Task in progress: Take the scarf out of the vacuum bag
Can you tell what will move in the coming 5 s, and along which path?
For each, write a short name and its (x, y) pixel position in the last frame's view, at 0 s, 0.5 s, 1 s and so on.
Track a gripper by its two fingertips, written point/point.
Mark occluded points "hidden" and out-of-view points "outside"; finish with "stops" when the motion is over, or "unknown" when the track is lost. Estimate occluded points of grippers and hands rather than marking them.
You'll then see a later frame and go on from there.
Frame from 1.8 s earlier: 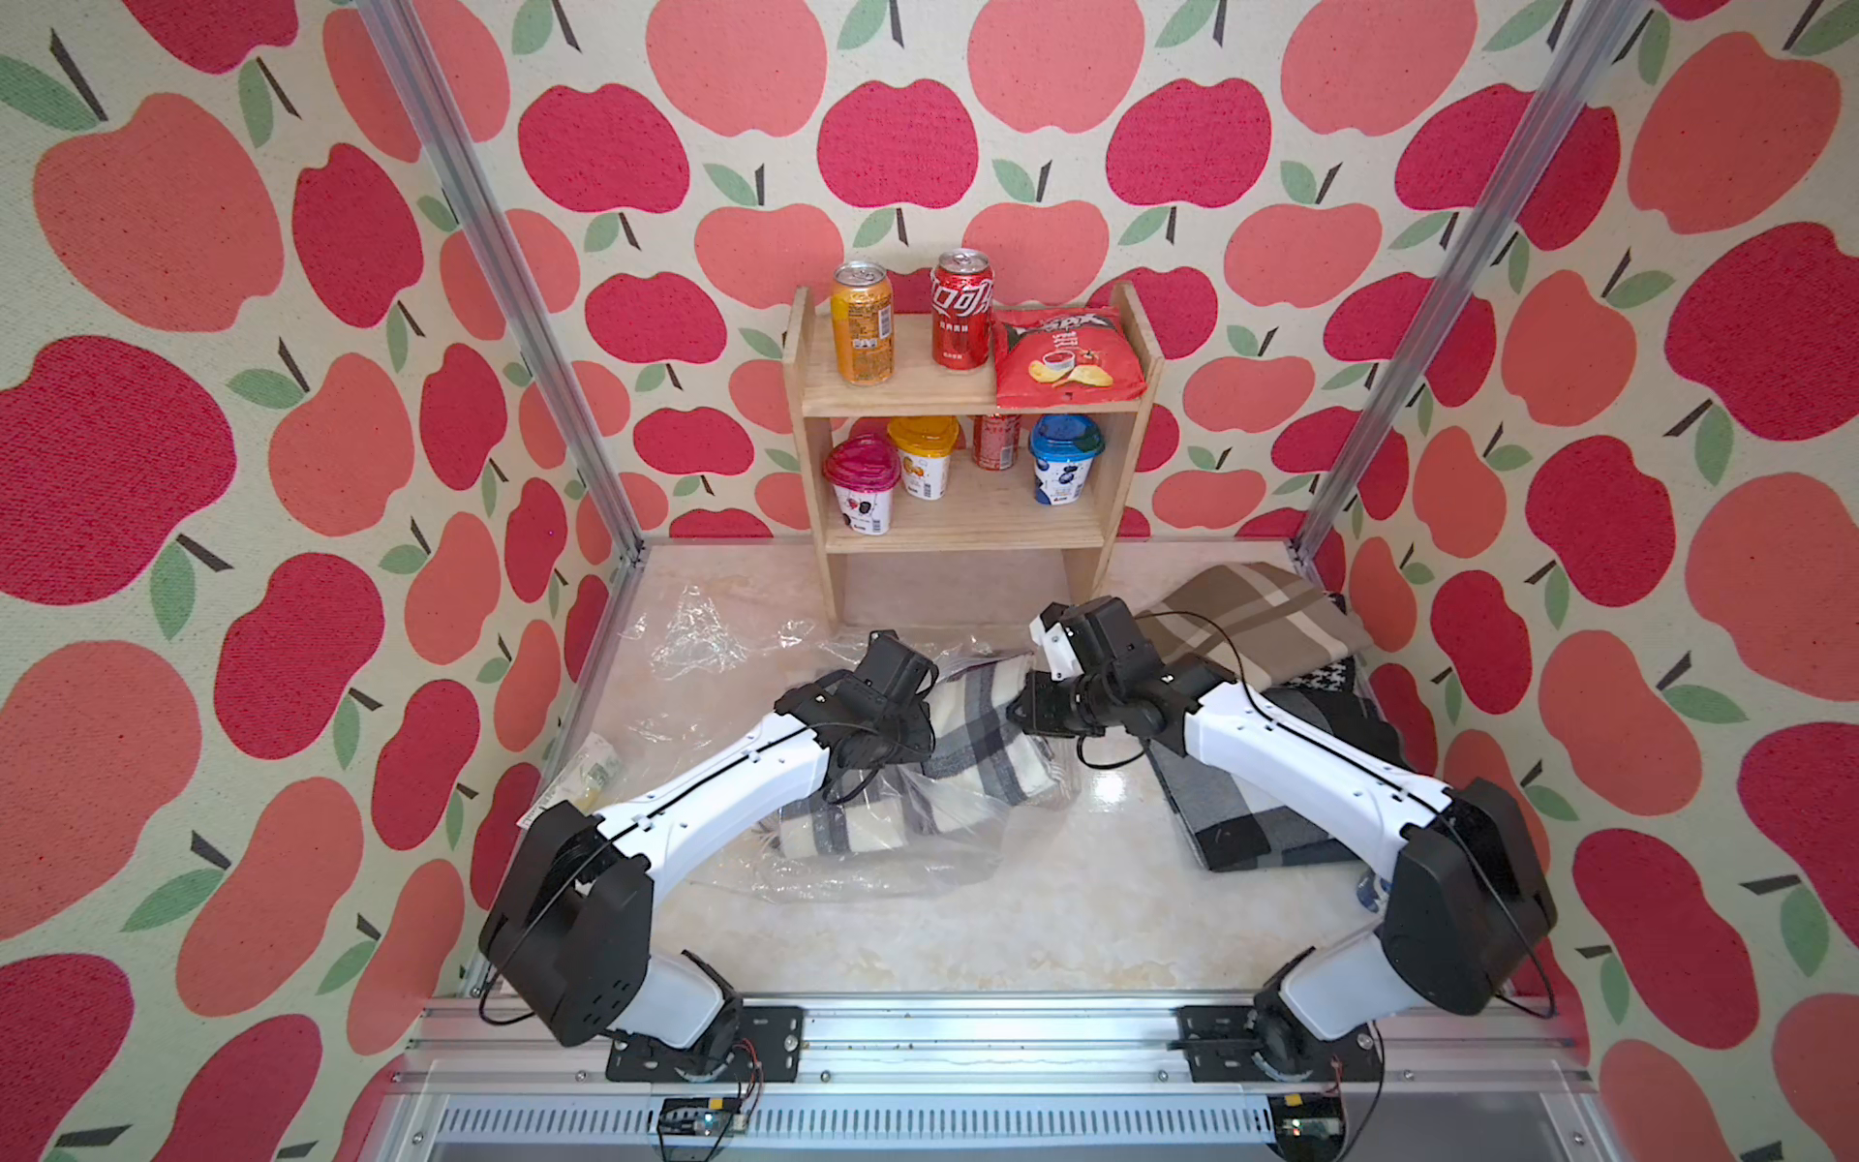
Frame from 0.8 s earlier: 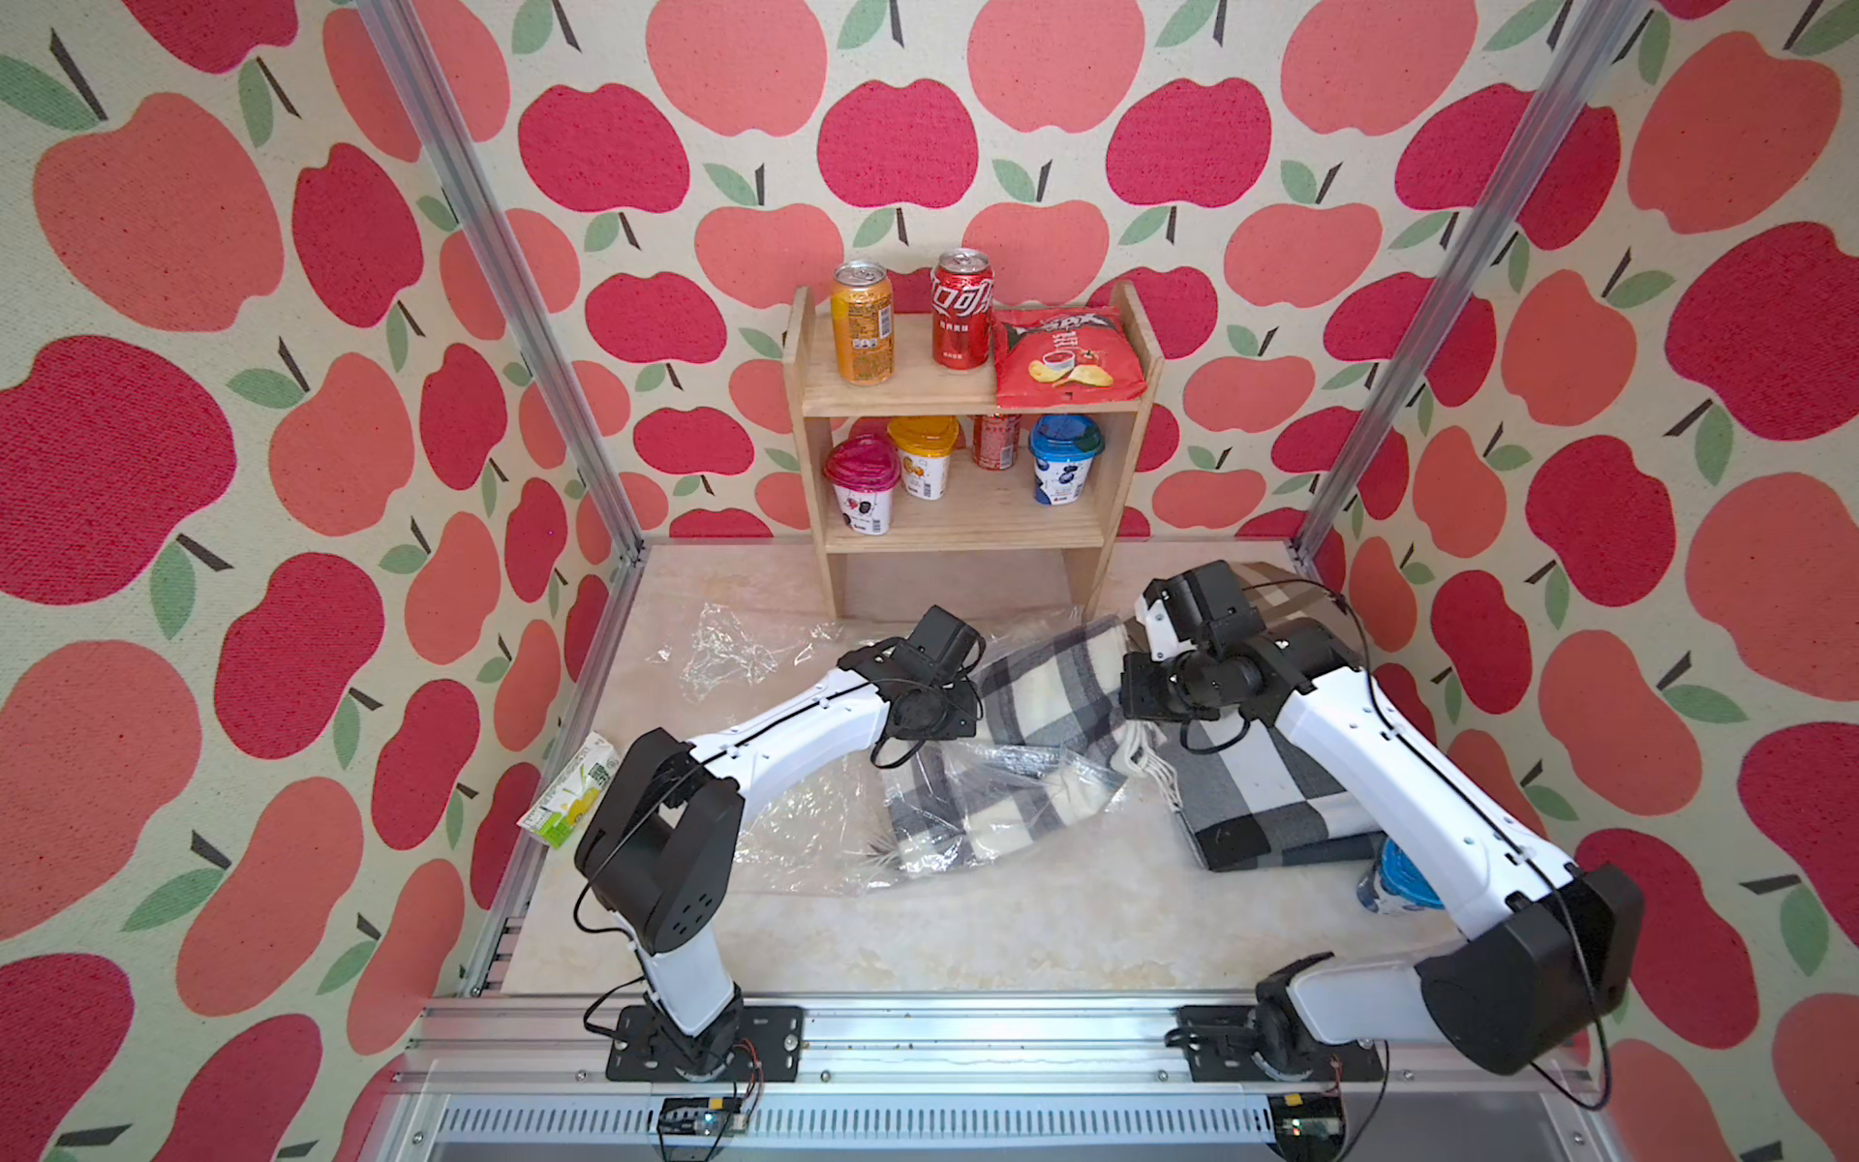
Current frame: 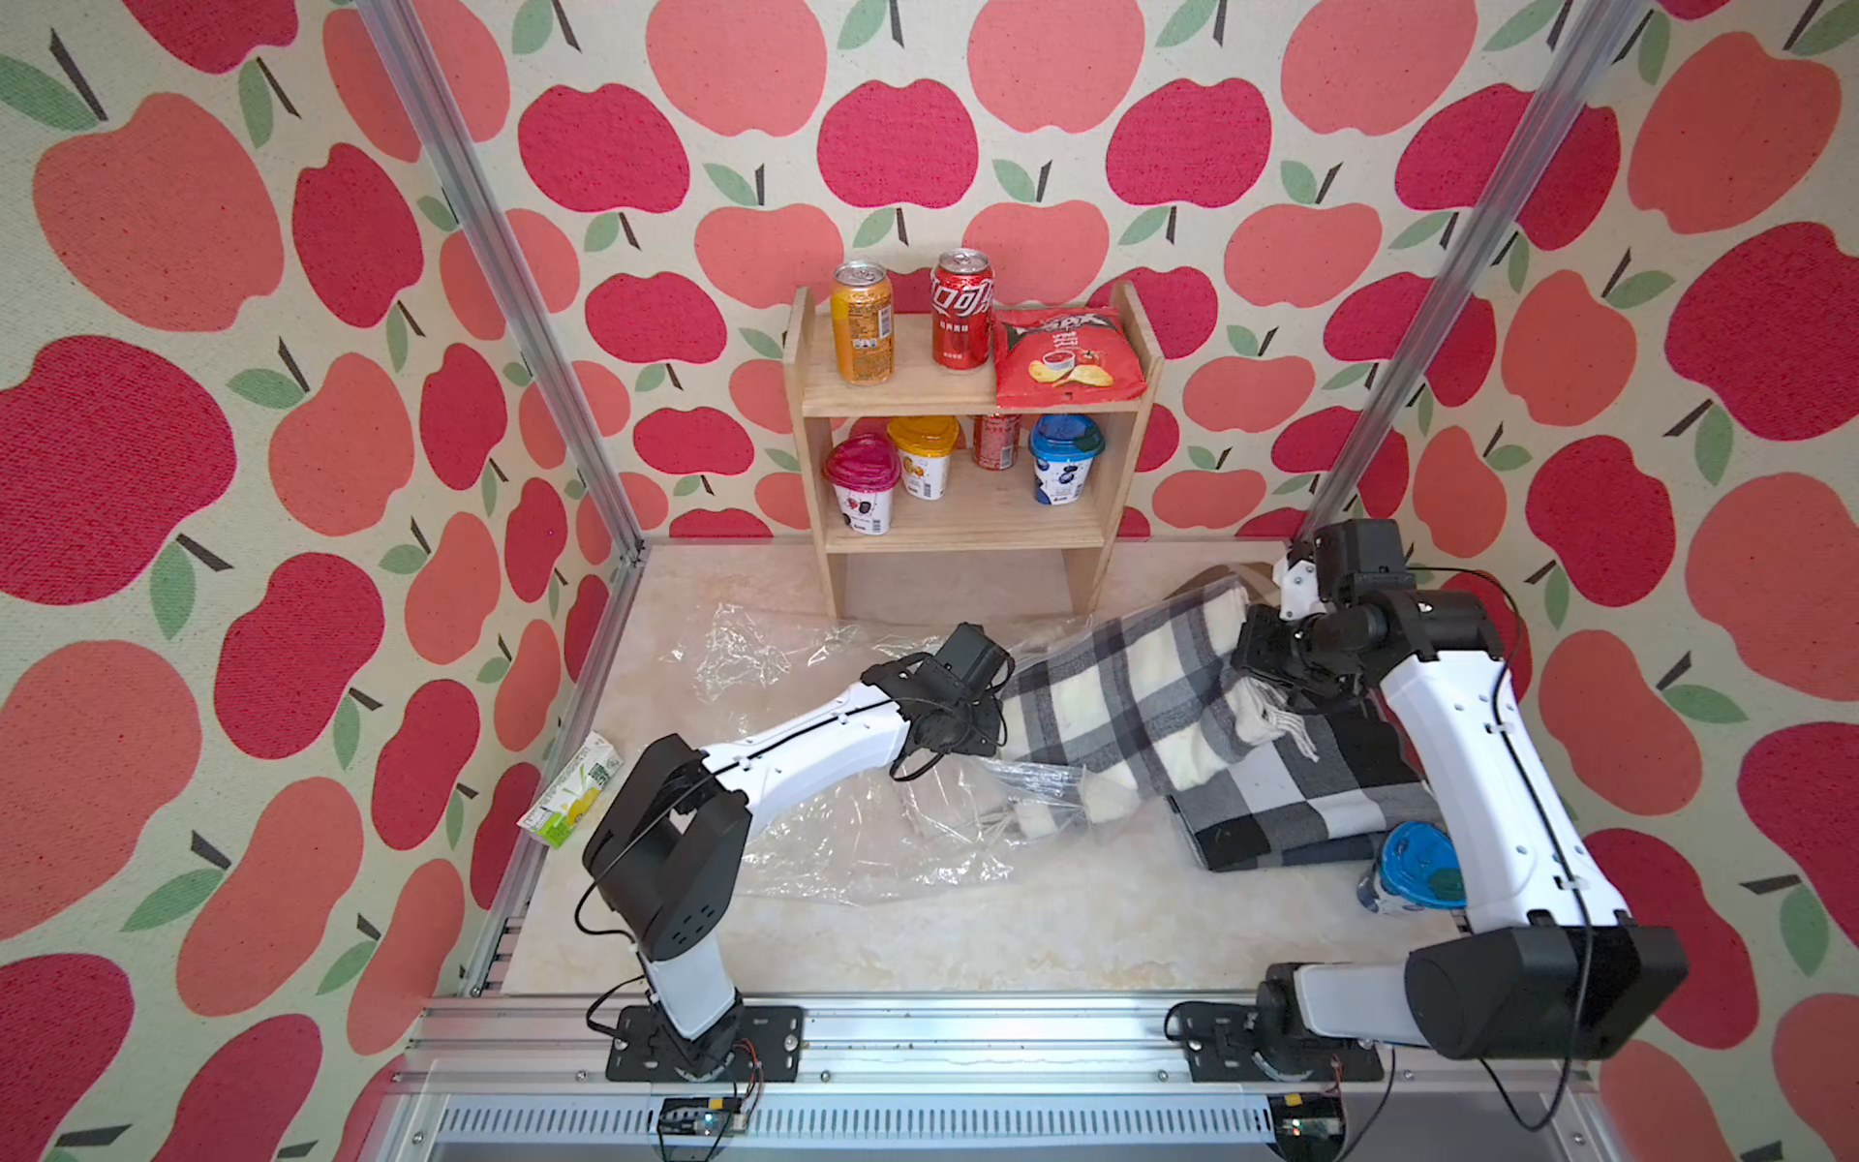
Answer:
grey and white plaid scarf: (1136, 712) (1190, 709) (1227, 712) (1262, 714) (1276, 712) (1284, 715) (1288, 722) stops
clear plastic vacuum bag: (871, 755) (874, 755) (876, 755) (877, 756) (866, 762) (851, 764) (836, 765) (824, 767) stops
robot's left gripper: (975, 729)/(977, 729) (971, 728)/(974, 728) (969, 728)/(971, 729) (962, 738)/(964, 739) (938, 752)/(940, 752) (903, 753)/(906, 753) (889, 747)/(891, 748) (863, 751)/(866, 751) (877, 747)/(880, 748) (926, 746)/(928, 746) (950, 736)/(952, 736)
robot's right gripper: (1234, 659)/(1239, 661) (1287, 667)/(1292, 669) (1318, 661)/(1324, 662) (1370, 667)/(1376, 668) (1399, 657)/(1406, 658) (1410, 666)/(1416, 668) (1400, 646)/(1469, 670) (1332, 656)/(1408, 698) (1110, 678)/(1166, 698) (1020, 732)/(1062, 744) (999, 760)/(1044, 769)

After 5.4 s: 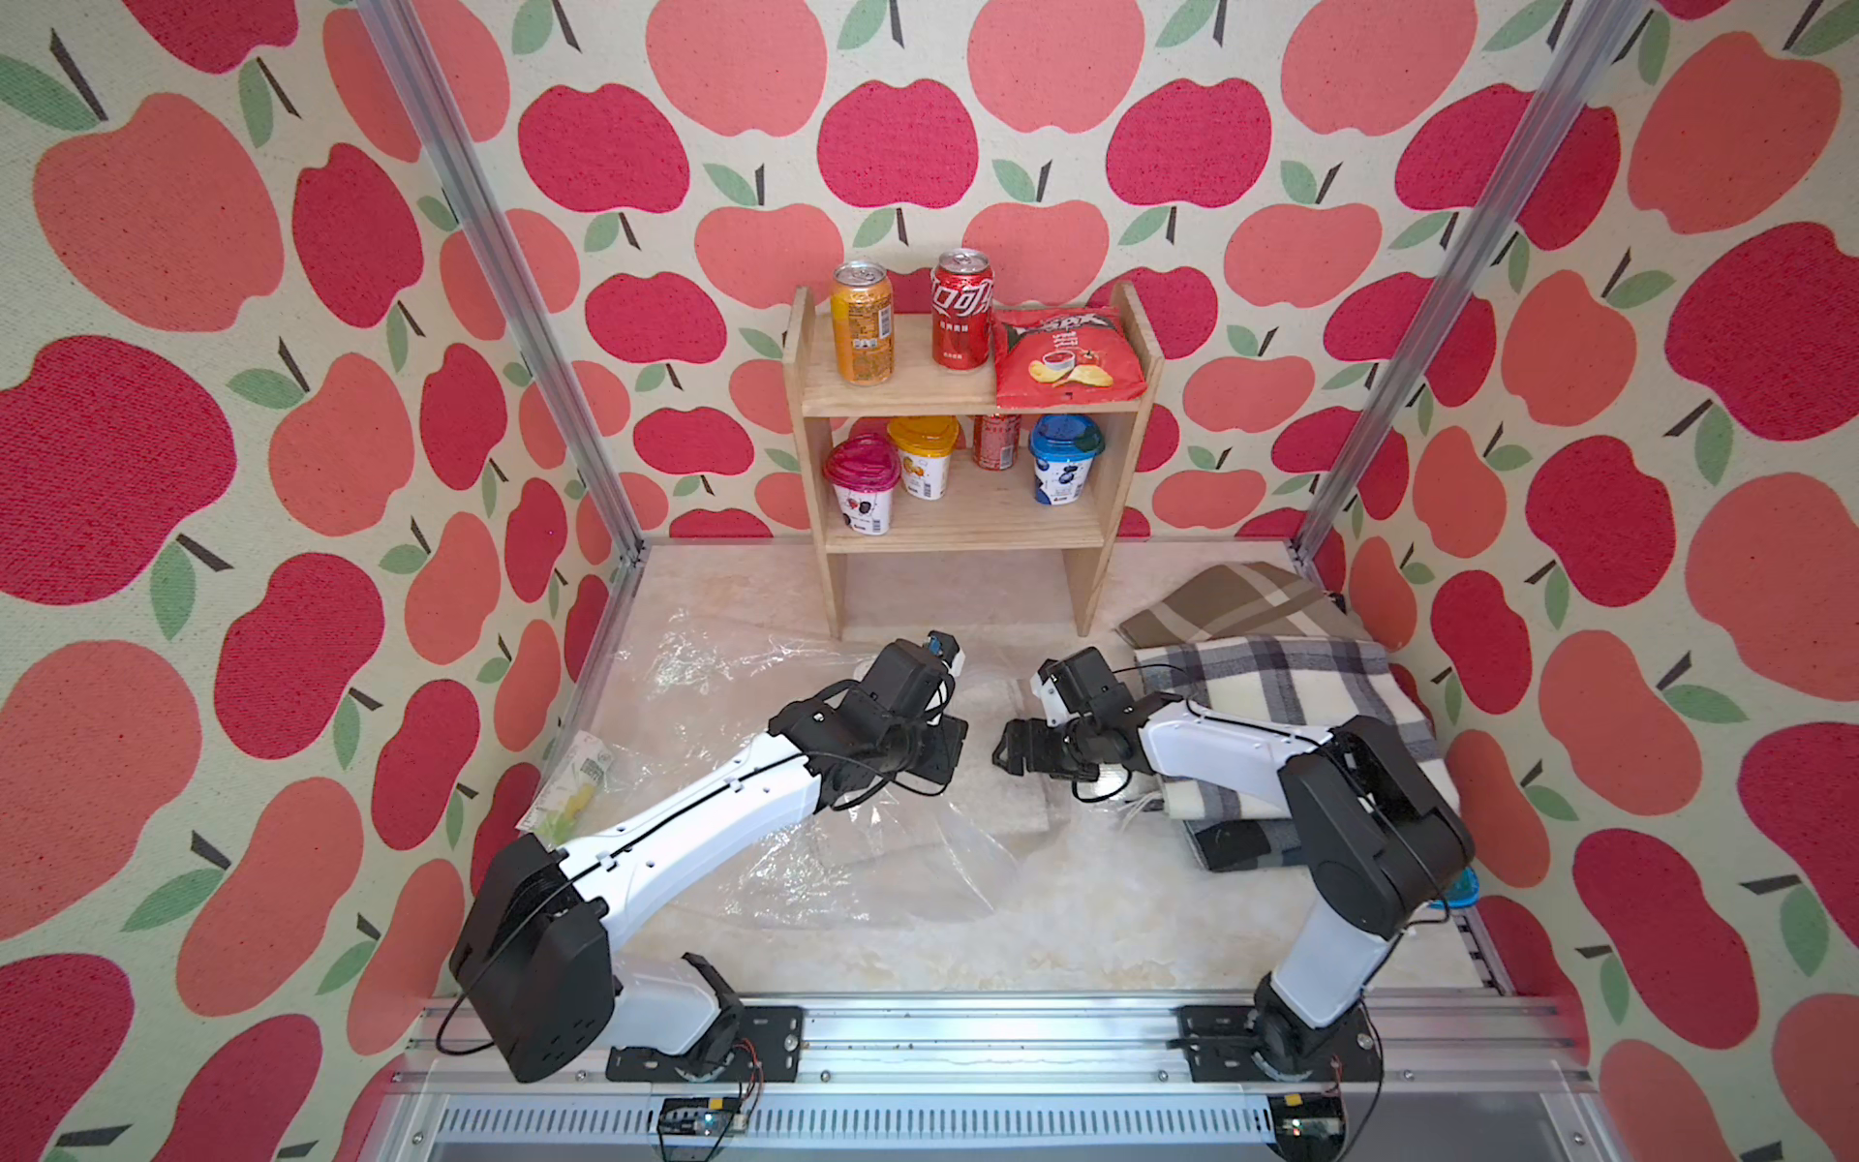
cream scarf: (921, 758) (921, 758) (924, 758) (935, 758) (968, 758) (1013, 750) (1075, 735) (1139, 715) (1186, 702) (1235, 700) (1284, 697)
clear plastic vacuum bag: (810, 770) (810, 770) (813, 770) (821, 773) (828, 773) (834, 773) stops
robot's right gripper: (997, 754)/(1045, 762) (980, 768)/(1000, 771) (988, 772)/(989, 772) (1003, 750)/(1005, 750) (1039, 741)/(1041, 741) (1087, 714)/(1088, 714) (1146, 685)/(1147, 685) (1205, 659)/(1207, 659) (1256, 633)/(1258, 633) (1325, 615)/(1327, 615) (1387, 647)/(1390, 648)

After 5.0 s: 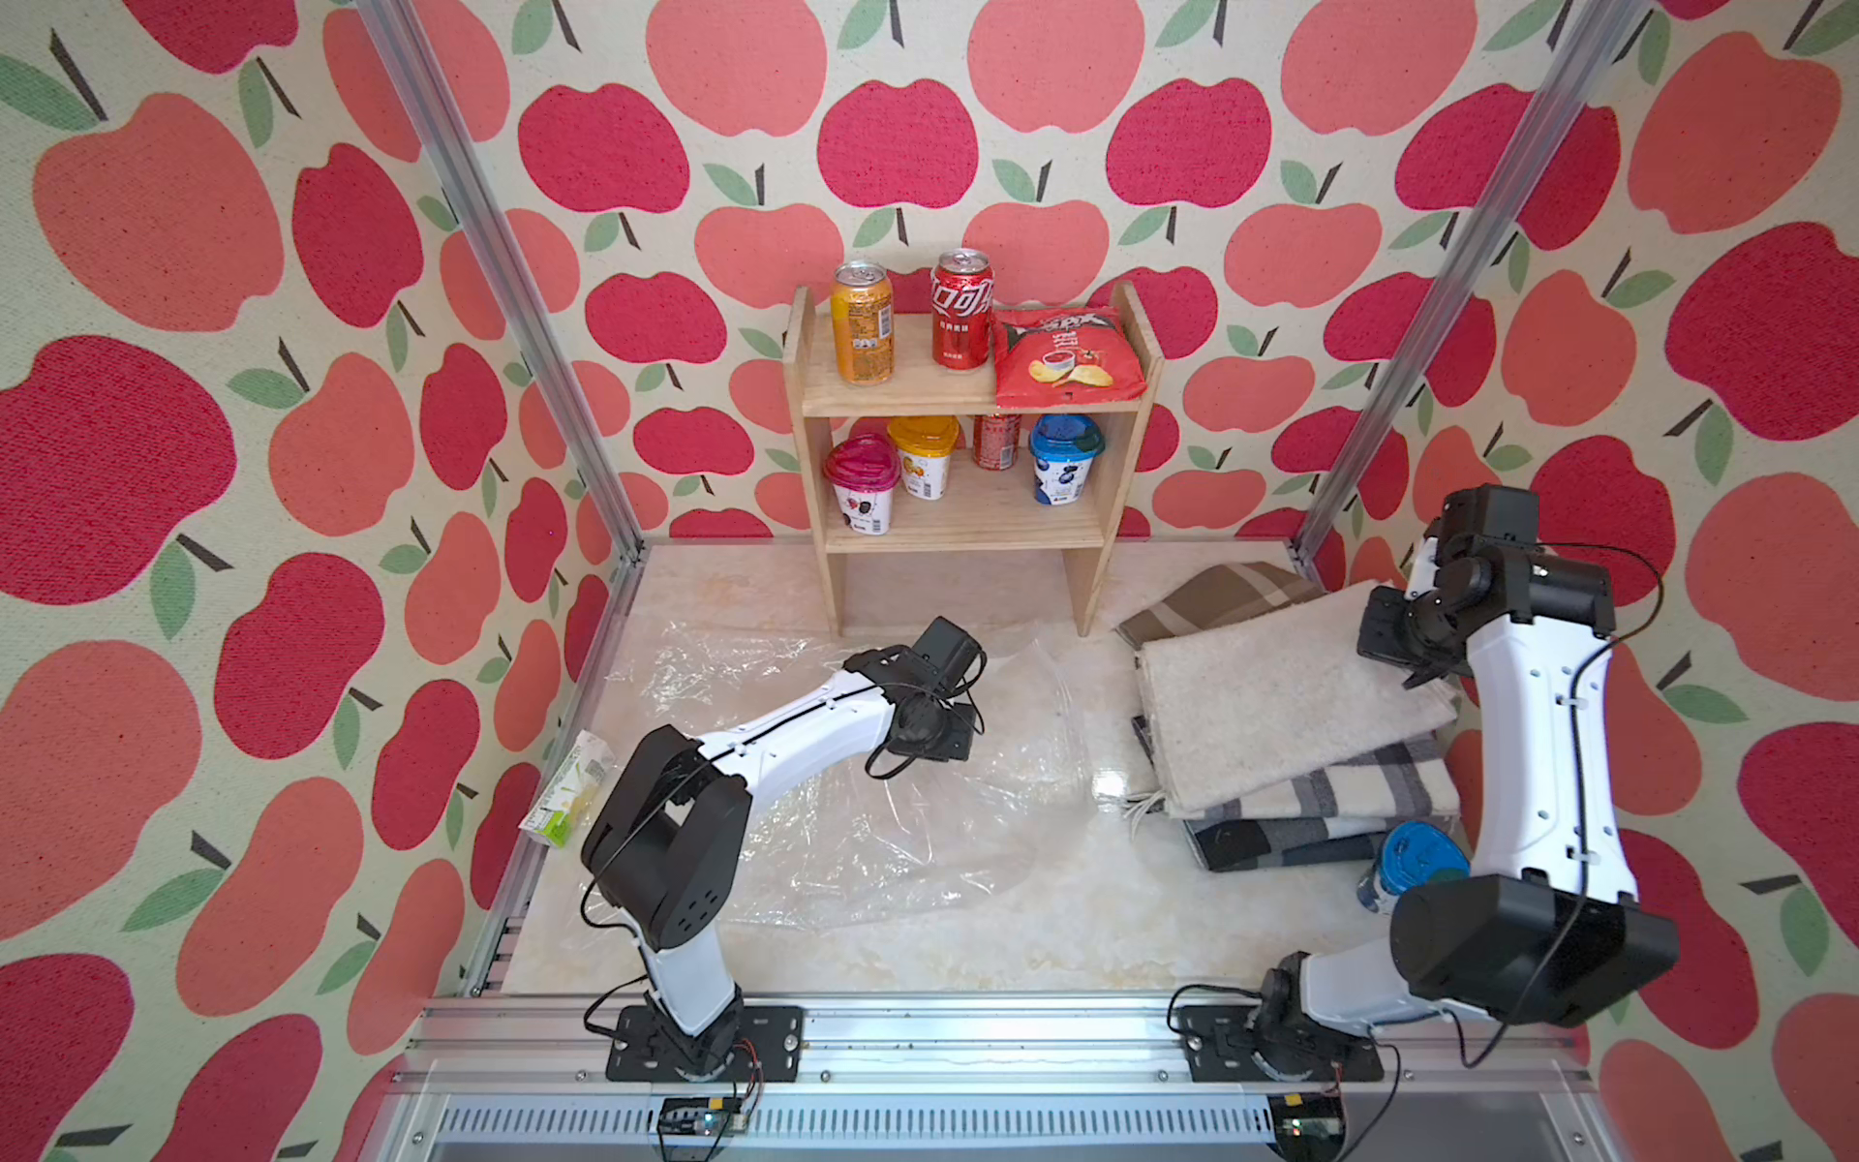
robot's left gripper: (949, 744)/(950, 745) (949, 745)/(950, 745) (950, 745)/(952, 746) (951, 746)/(953, 747) (980, 728)/(982, 728) (1039, 727)/(1042, 729) (939, 672)/(1014, 697) (763, 752)/(834, 727) (758, 791)/(823, 761) (767, 795)/(831, 764) (754, 755)/(820, 722)
robot's right gripper: (1387, 647)/(1390, 648) (1400, 661)/(1403, 662) (1393, 660)/(1414, 672) (1378, 651)/(1426, 679) (1337, 668)/(1384, 693) (1199, 690)/(1252, 708) (1099, 695)/(1147, 707) (1044, 725)/(1079, 732) (1062, 728)/(1064, 728) (1059, 716)/(1080, 720) (1036, 717)/(1073, 722)

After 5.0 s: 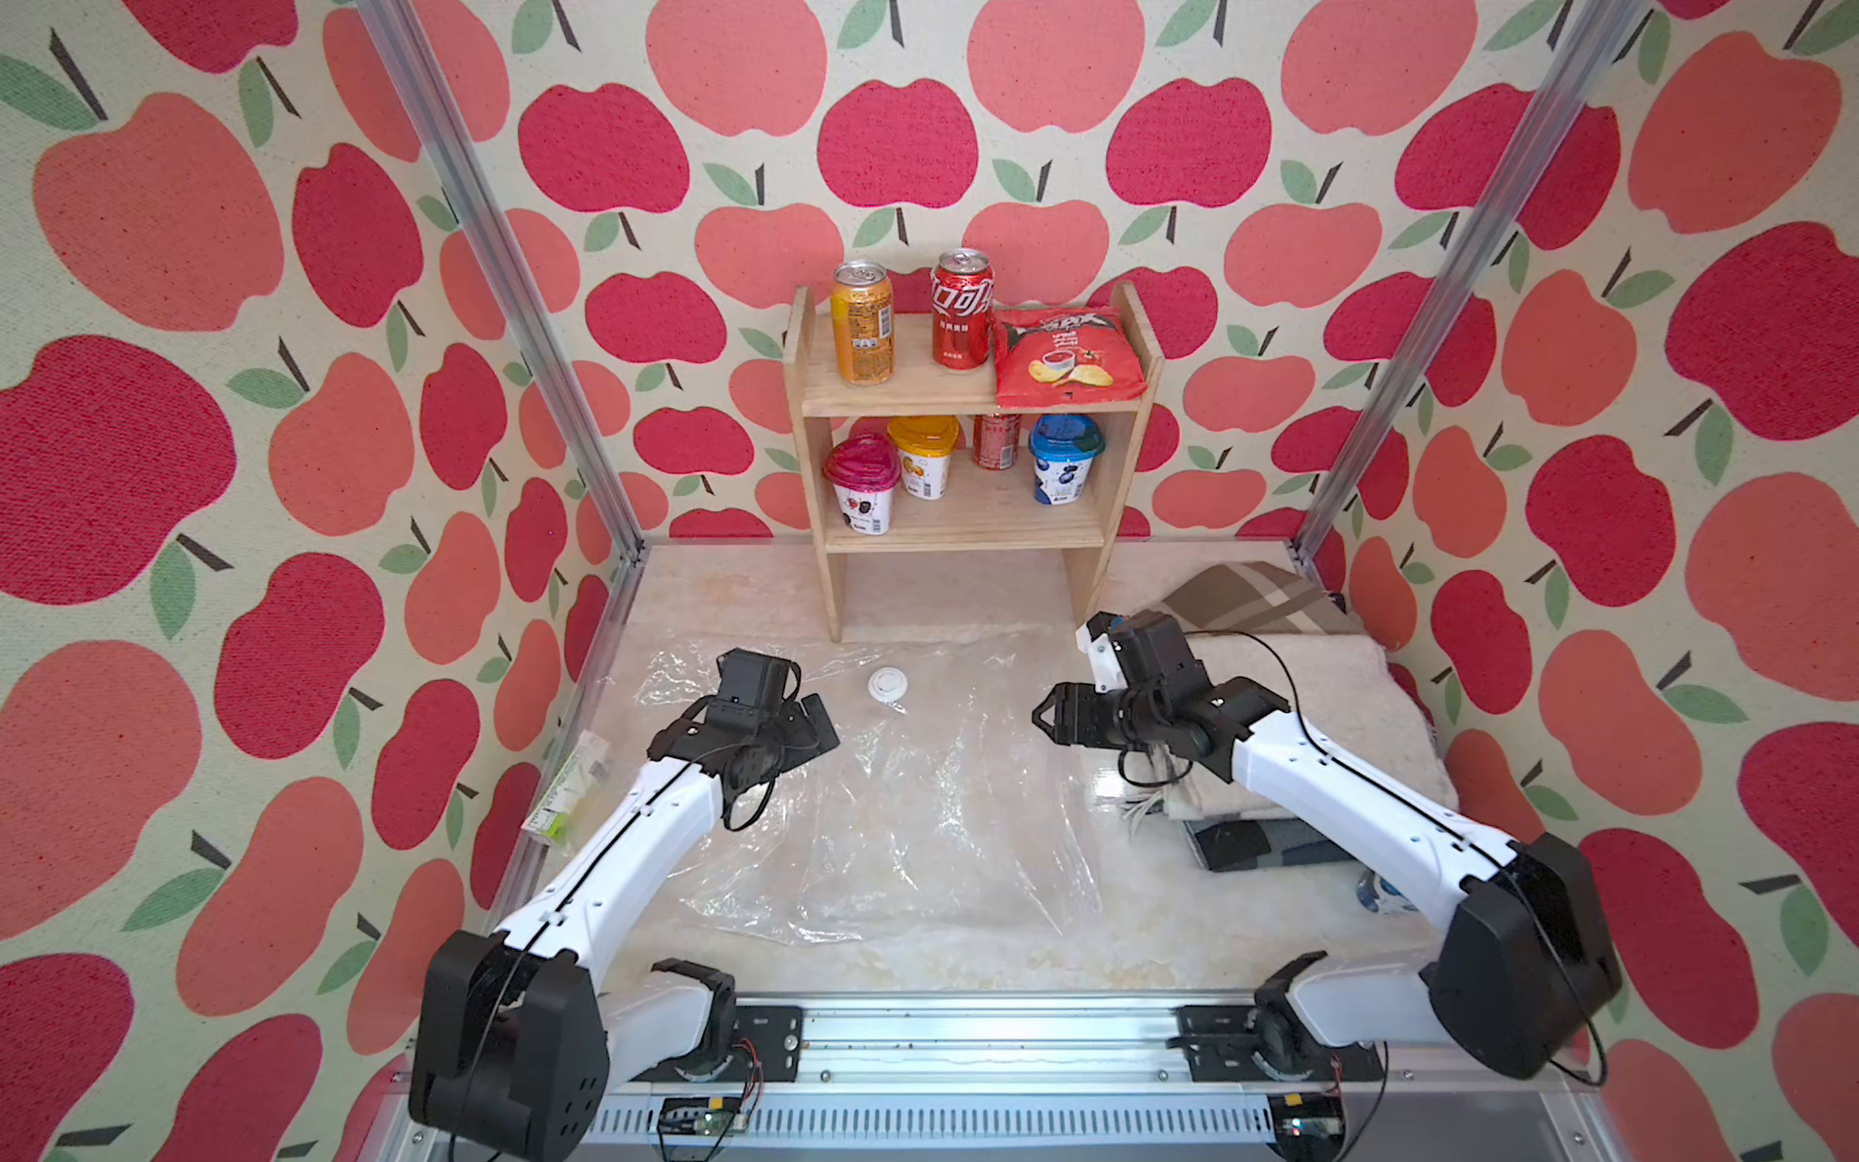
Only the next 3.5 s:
robot's left gripper: (759, 759)/(825, 726) (721, 798)/(784, 759) (720, 807)/(779, 764) (720, 803)/(778, 760) (684, 709)/(754, 670) (695, 715)/(769, 712) (725, 722)/(793, 725) (716, 693)/(784, 694)
robot's right gripper: (1036, 714)/(1073, 719) (1038, 730)/(1048, 732) (1059, 736)/(1060, 736) (1074, 767)/(1099, 773) (1097, 664)/(1158, 667) (1224, 690)/(1297, 704) (1217, 717)/(1285, 724) (1194, 686)/(1259, 686)

